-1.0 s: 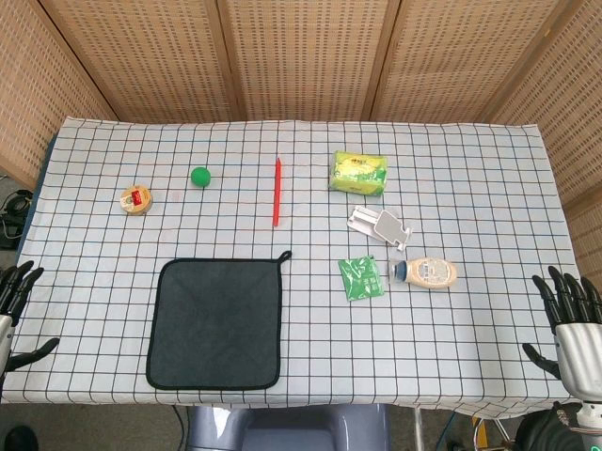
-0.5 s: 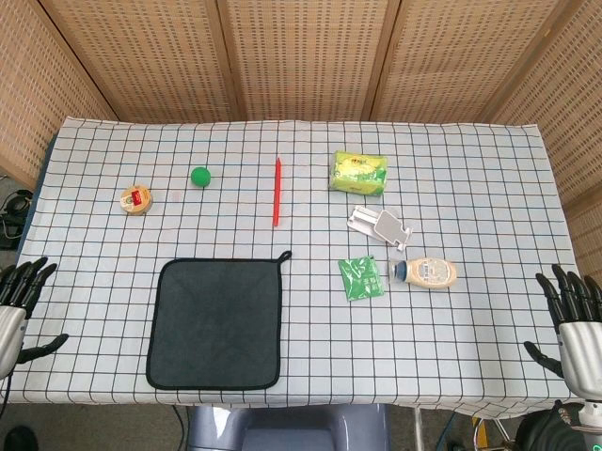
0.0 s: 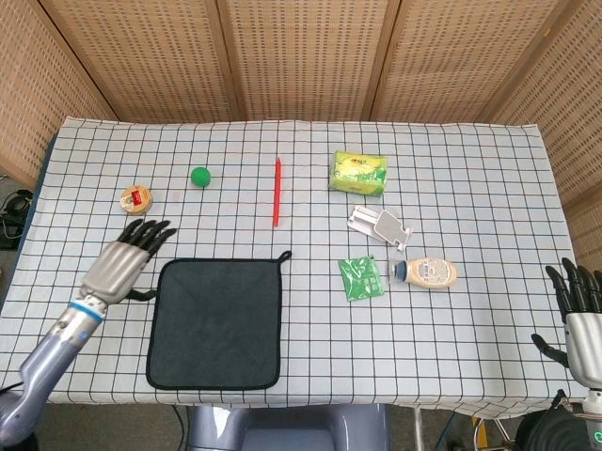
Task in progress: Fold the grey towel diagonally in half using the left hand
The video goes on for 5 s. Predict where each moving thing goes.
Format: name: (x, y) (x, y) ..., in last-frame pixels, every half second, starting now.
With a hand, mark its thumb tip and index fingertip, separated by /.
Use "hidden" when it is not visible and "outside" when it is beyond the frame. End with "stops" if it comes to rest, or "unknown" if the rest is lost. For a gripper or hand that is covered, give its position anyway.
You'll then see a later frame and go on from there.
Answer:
grey and yellow towel: (216, 323) (216, 323) (216, 323) (216, 323) (216, 323) (216, 323) (216, 323) (215, 326) (210, 332) (204, 339) (199, 342)
left robot hand: (155, 293)/(176, 230) (241, 271)/(262, 240) (264, 269)/(279, 248) (272, 270)/(283, 255) (273, 271)/(281, 257) (275, 269)/(278, 262) (273, 271)/(277, 264) (258, 288)/(263, 281) (216, 323)/(221, 317) (186, 355)/(191, 348) (165, 370)/(171, 363)
right robot hand: (533, 335)/(547, 267) (546, 329)/(567, 260) (551, 328)/(574, 258) (553, 327)/(578, 257) (555, 326)/(580, 256) (554, 326)/(579, 256) (553, 327)/(578, 257) (550, 329)/(576, 259) (546, 332)/(571, 261) (542, 334)/(566, 262) (541, 335)/(565, 264)

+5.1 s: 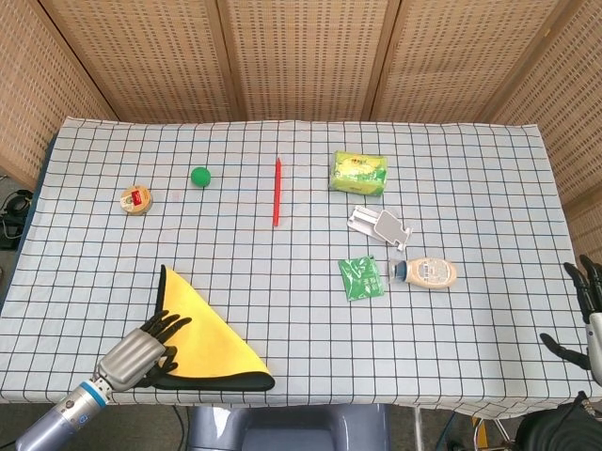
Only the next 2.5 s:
left robot hand: (161, 373)/(167, 366) (155, 378)/(161, 371) (151, 380)/(157, 374) (151, 380)/(158, 371) (149, 381)/(161, 365) (144, 386)/(171, 330)

